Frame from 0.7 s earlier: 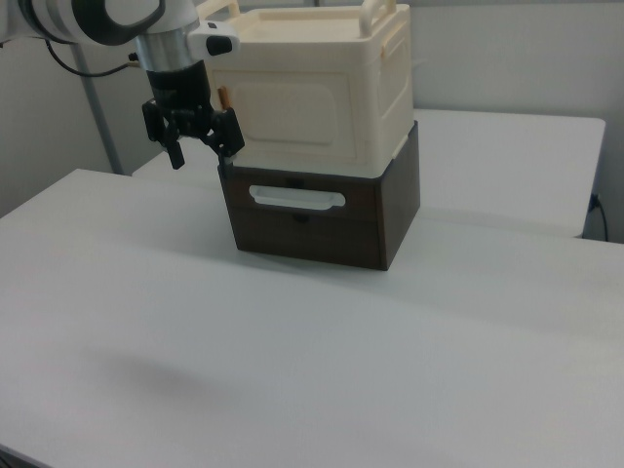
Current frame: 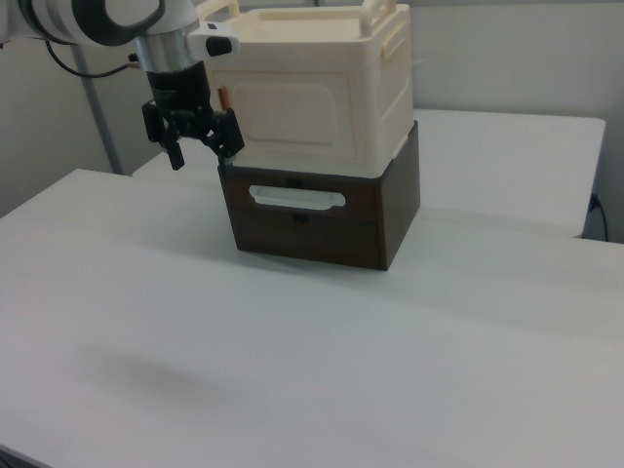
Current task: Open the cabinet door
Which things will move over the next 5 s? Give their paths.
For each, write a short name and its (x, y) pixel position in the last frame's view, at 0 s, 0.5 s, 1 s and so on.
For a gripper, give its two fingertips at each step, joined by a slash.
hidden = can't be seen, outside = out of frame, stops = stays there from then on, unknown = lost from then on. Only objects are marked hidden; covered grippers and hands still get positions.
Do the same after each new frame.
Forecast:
gripper: (228, 176)/(183, 168) (227, 178)/(182, 169) (235, 166)/(190, 159) (248, 129)/(201, 128) (251, 98)/(206, 96) (237, 102)/(209, 101) (226, 100)/(201, 99) (228, 90)/(206, 88) (235, 101)/(219, 100) (229, 102)/(223, 101) (228, 102)/(223, 101)

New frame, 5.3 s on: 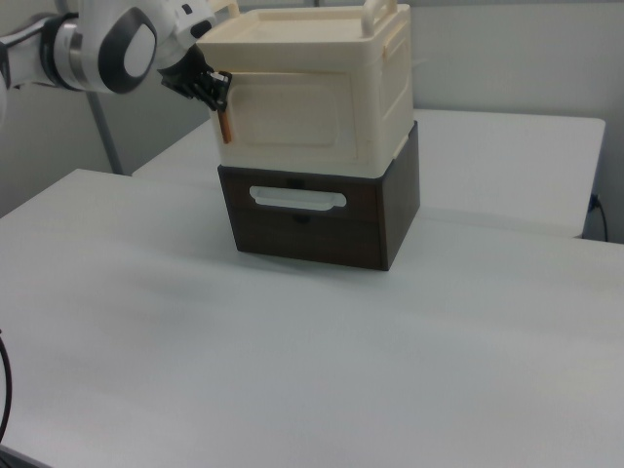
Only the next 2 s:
cream cabinet door with orange handle: (285, 118) (296, 129) (307, 141) (325, 150) (367, 154)
gripper: (224, 107)/(218, 106) (221, 121)/(214, 120) (267, 158)/(226, 148) (345, 189)/(294, 174) (361, 181)/(306, 163)

